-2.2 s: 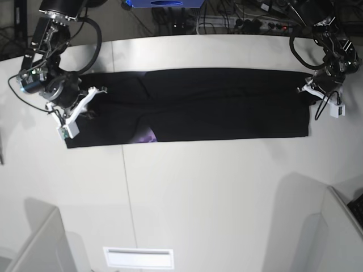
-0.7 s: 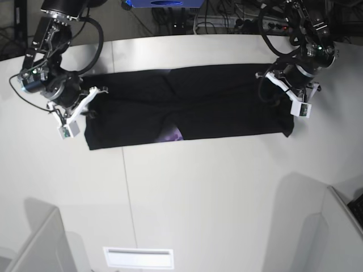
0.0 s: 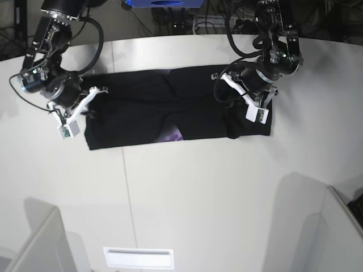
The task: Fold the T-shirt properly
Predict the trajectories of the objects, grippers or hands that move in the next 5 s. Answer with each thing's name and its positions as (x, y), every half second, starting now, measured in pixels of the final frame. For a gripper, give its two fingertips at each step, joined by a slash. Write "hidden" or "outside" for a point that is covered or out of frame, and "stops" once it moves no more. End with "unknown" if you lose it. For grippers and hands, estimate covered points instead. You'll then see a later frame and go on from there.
robot's left gripper: (223, 106)/(221, 106) (210, 109)/(208, 109) (200, 108)/(197, 107) (195, 107)/(193, 107) (196, 107)/(194, 107) (177, 110)/(154, 100) (168, 116)/(147, 104) (228, 79)/(228, 79) (226, 79)/(226, 79) (244, 87)/(244, 87) (249, 86)/(249, 86)

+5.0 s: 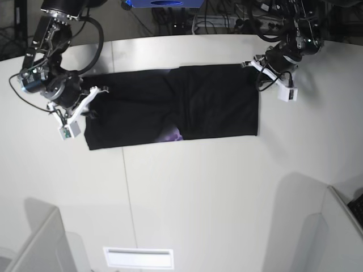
black printed T-shirt: (171, 105) (171, 105) (171, 105) (171, 105) (171, 105) (176, 106) (185, 106) (197, 106) (205, 105) (212, 105) (217, 104)
robot's left gripper: (249, 86)/(249, 86) (319, 79)/(319, 79) (319, 74)/(319, 74) (312, 80)/(312, 80) (280, 98)/(280, 98) (257, 106)/(257, 106) (250, 107)/(250, 107) (251, 107)/(251, 107) (252, 106)/(252, 106) stops
robot's right gripper: (99, 120)/(99, 120) (95, 125)/(77, 123) (98, 126)/(82, 121) (109, 122)/(94, 117) (113, 119)/(103, 116) (115, 122)/(113, 122) (136, 132)/(134, 132) (166, 129)/(164, 130) (192, 124)/(190, 124) (217, 118)/(215, 118) (227, 118)/(225, 119)

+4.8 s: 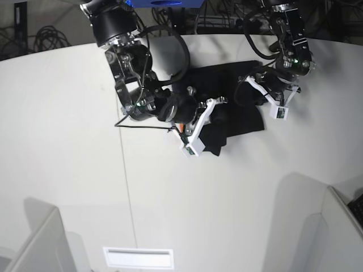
black printed T-shirt: (217, 104) (218, 103) (218, 103) (218, 103) (219, 103) (222, 101) (221, 102) (220, 103) (219, 103) (218, 102) (210, 103)
robot's left gripper: (253, 105)/(253, 105) (253, 105)/(253, 105) (280, 96)/(280, 96) (311, 78)/(310, 78) (320, 72)/(320, 72) (320, 72)/(320, 72) (312, 85)/(312, 85) (286, 105)/(260, 104) (257, 107)/(234, 109) (237, 104)/(234, 105) (223, 112)/(219, 109)
robot's right gripper: (224, 123)/(222, 124) (229, 115)/(227, 115) (226, 116)/(224, 117) (236, 115)/(221, 117) (253, 112)/(238, 116) (287, 91)/(273, 101) (225, 125)/(224, 125) (167, 132)/(167, 132) (142, 129)/(141, 129) (124, 127)/(123, 127) (92, 119)/(91, 118)

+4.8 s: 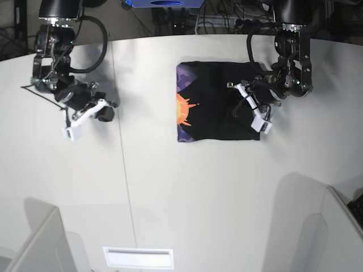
black printed T-shirt: (219, 101) (196, 106) (186, 102) (175, 107) (164, 105) (165, 107) (165, 110) stops
robot's left gripper: (232, 107)/(228, 105) (206, 118)/(203, 113) (191, 116)/(191, 111) (175, 119)/(176, 114) (162, 117)/(163, 112) (162, 118)/(163, 113) (157, 140)/(164, 113) (147, 178)/(147, 145) (184, 172)/(184, 172) (231, 144)/(231, 144) (259, 99)/(259, 99)
robot's right gripper: (111, 124)/(110, 124) (71, 105)/(70, 105) (61, 84)/(60, 83) (67, 80)/(67, 80) (56, 64)/(56, 64) (63, 69)/(63, 68) (66, 74)/(66, 74) (66, 74)/(66, 73) (62, 94)/(62, 94) (63, 89)/(62, 89) (75, 60)/(74, 60)

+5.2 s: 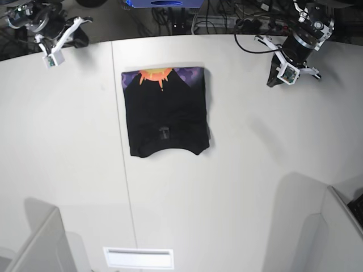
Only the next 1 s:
robot's left gripper: (268, 86)/(268, 86) (261, 27)/(261, 27) outside
robot's right gripper: (85, 50)/(85, 50) (88, 12)/(88, 12) outside

